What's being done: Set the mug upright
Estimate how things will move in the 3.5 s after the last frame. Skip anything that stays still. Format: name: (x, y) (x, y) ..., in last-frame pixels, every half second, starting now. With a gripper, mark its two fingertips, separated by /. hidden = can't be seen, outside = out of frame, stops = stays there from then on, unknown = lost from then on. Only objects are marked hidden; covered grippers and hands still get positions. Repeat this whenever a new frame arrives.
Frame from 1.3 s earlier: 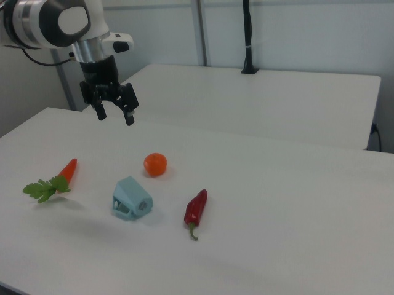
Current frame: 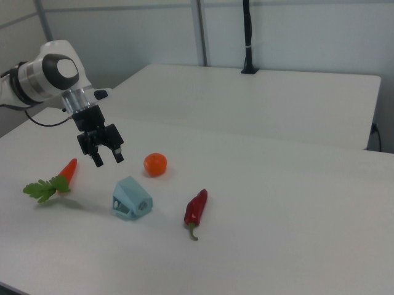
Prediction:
light blue mug: (132, 199) (130, 199) (127, 200) (125, 196) (124, 177) (123, 180) stops
robot gripper: (100, 166)/(120, 162) (110, 176)/(125, 174) (121, 187)/(130, 186) (129, 190)/(134, 190) (130, 174)/(135, 174) (132, 179)/(137, 180) (125, 159)/(140, 161) (118, 139)/(143, 142)

